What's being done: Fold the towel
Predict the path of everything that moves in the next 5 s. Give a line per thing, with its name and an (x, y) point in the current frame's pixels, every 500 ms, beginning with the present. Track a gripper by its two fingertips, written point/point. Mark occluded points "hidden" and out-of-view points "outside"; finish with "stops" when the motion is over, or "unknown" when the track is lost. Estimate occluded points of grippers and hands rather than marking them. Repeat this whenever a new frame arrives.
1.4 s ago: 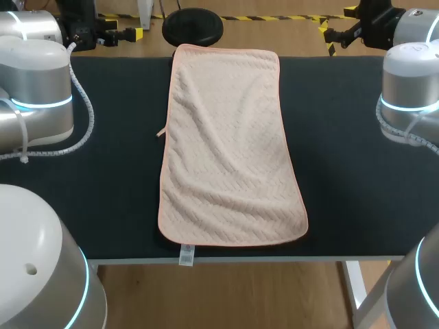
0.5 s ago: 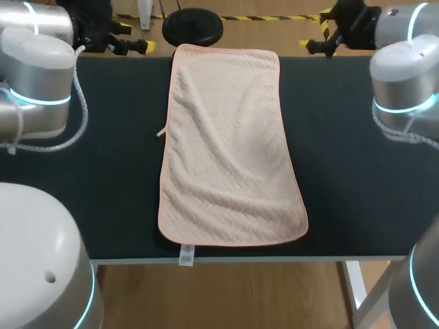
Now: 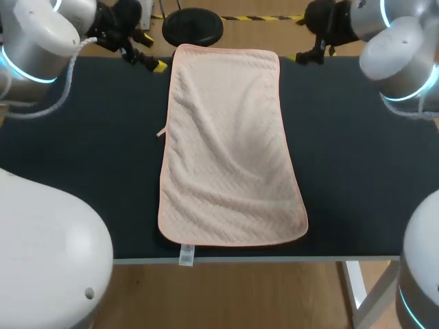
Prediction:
pink towel: (228, 149) (228, 149) (228, 149) (228, 149) (228, 149) (228, 149) (228, 149) (228, 149) (228, 149) (228, 148) (229, 126)
robot's left gripper: (155, 46)/(166, 67) (168, 69)/(165, 92) (171, 84)/(164, 102) (178, 96)/(175, 116) (183, 101)/(180, 122) (182, 101)/(181, 122) (181, 112)/(180, 131) (182, 115)/(181, 134) (183, 120)/(182, 129) (182, 120)/(182, 120) (179, 94)/(179, 95)
robot's right gripper: (288, 60)/(294, 29) (289, 84)/(286, 56) (281, 99)/(279, 74) (277, 111)/(276, 85) (280, 114)/(277, 88) (275, 123)/(273, 99) (273, 129)/(271, 107) (273, 132)/(271, 111) (272, 126)/(272, 117) (273, 120)/(273, 119) (277, 89)/(276, 89)

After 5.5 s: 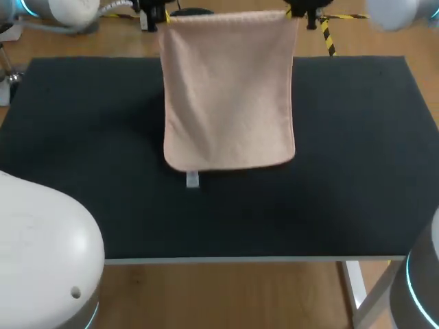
pink towel: (228, 84) (220, 41) (217, 33) (219, 64) (219, 89) (219, 108) (220, 112) stops
robot's left gripper: (168, 21)/(168, 21) outside outside (167, 13)/(167, 14) (160, 63)/(160, 64) (164, 85)/(164, 85) (171, 92)/(171, 92) (168, 85)/(169, 90) (152, 72)/(156, 95) (137, 82)/(141, 105) (137, 81)/(140, 104)
robot's right gripper: (288, 18)/(288, 17) outside outside (276, 5)/(276, 5) (281, 45)/(281, 44) (276, 73)/(276, 73) (276, 83)/(276, 83) (273, 86)/(275, 81) (273, 88)/(281, 64) (276, 94)/(280, 67) (283, 88)/(292, 64)

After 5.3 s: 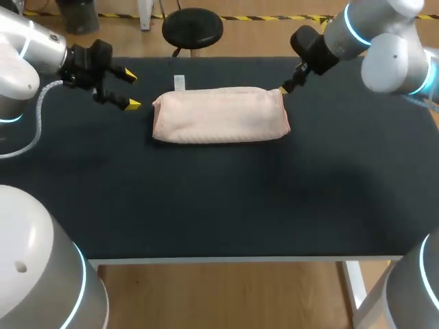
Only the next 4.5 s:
pink towel: (220, 115) (220, 115) (220, 115) (220, 115) (220, 115) (220, 115) (220, 113) (209, 109) (195, 109) (189, 113)
robot's right gripper: (281, 92)/(295, 74) (277, 98)/(294, 94) (272, 104)/(287, 113) (272, 104)/(286, 118) (265, 106)/(278, 119) (257, 107)/(268, 119) (259, 105)/(261, 107) (231, 85)/(232, 85) (198, 91)/(198, 92) (168, 89)/(174, 98)

